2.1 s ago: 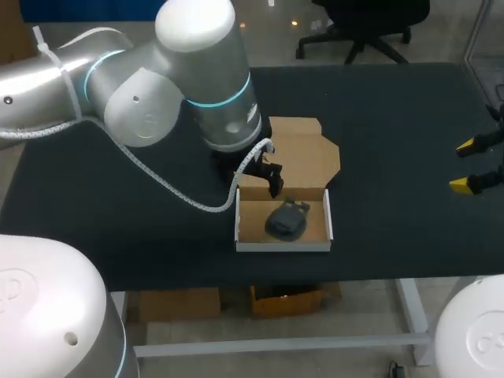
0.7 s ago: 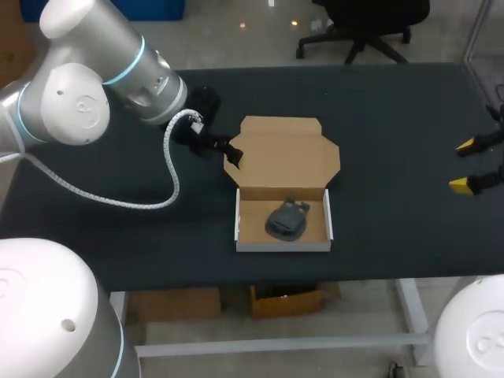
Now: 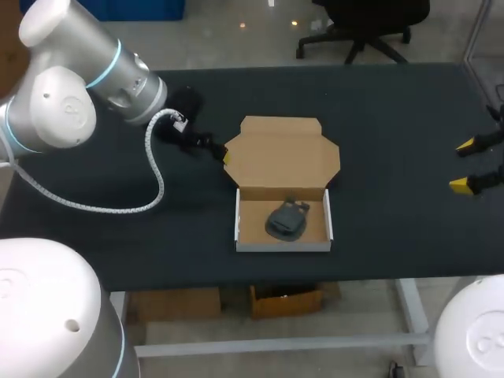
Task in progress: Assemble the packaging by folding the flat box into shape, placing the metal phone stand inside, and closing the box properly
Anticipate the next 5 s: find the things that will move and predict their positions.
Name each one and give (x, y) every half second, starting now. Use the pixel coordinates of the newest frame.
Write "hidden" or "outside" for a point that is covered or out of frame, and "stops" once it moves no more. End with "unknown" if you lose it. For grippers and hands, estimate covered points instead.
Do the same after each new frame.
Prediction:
robot's left gripper: (211, 154) (199, 147) (207, 147) (215, 151) (225, 154) (233, 155) (238, 158) (241, 159) (245, 158) stops
robot's right gripper: (461, 166) (454, 154) (446, 141) (433, 130) (423, 125) (412, 121) (408, 118) (401, 116) stops

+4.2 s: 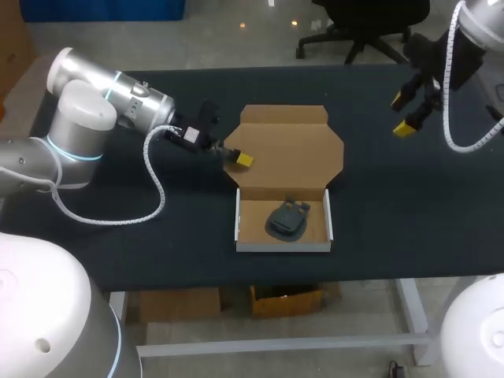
cardboard mailer box: (283, 179) (284, 180) (284, 180) (284, 181) (284, 181) (284, 183) (283, 184) (284, 188) (285, 190) stops
robot's left gripper: (246, 158) (246, 159) (246, 160) (246, 160) (246, 160) (246, 160) (244, 161) (246, 164) (246, 165) (246, 170) (247, 170)
robot's right gripper: (399, 116) (399, 115) (399, 115) (397, 109) (378, 102) (364, 97) (359, 97) (356, 97) (356, 96) (354, 97) (351, 97)

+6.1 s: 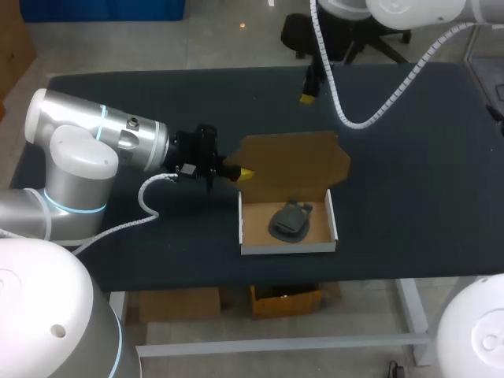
robot's right gripper: (307, 91) (295, 104) (290, 117) (293, 124) (293, 133) (292, 138) (290, 143) (290, 147) (289, 150) (286, 150) (283, 147)

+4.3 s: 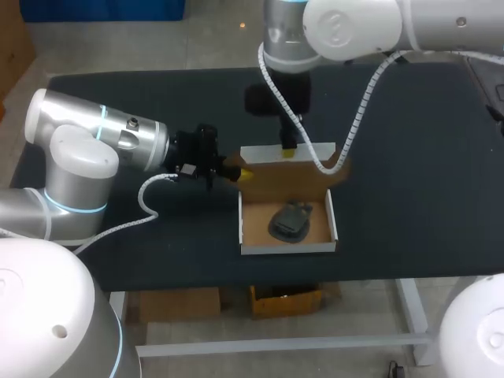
cardboard mailer box: (287, 198) (287, 198) (287, 198) (287, 198) (288, 199) (291, 202) (293, 209) (293, 211) stops
robot's left gripper: (247, 170) (247, 170) (247, 170) (247, 170) (247, 170) (251, 174) (253, 181) (252, 180) (252, 183) (251, 186) (252, 187)
robot's right gripper: (287, 150) (285, 150) (288, 136) (295, 116) (302, 116) (314, 111) (332, 121) (333, 134) (332, 135) (336, 146) (343, 163)

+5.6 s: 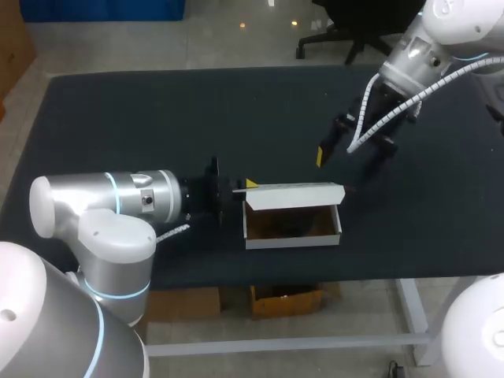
robot's left gripper: (252, 187) (252, 187) (252, 190) (252, 193) (252, 194) (249, 193) (236, 199) (222, 199) (210, 190) (214, 182) (219, 184)
robot's right gripper: (342, 172) (345, 166) (341, 175) (340, 180) (342, 187) (341, 189) (340, 192) (344, 195) (344, 198) (344, 201) (345, 204)

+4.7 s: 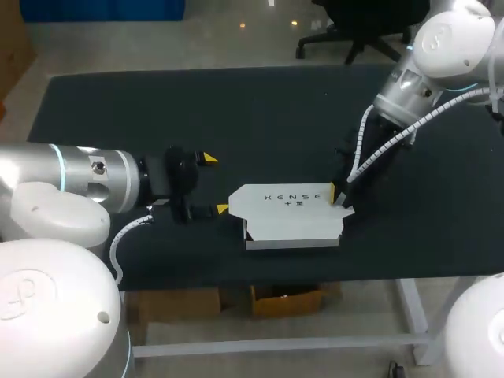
robot's left gripper: (216, 183) (220, 184) (221, 175) (223, 167) (225, 163) (233, 165) (241, 167) (248, 178) (250, 174) (251, 178) (248, 187)
robot's right gripper: (344, 201) (345, 207) (346, 209) (347, 209) (347, 211) (348, 214) (348, 214) stops

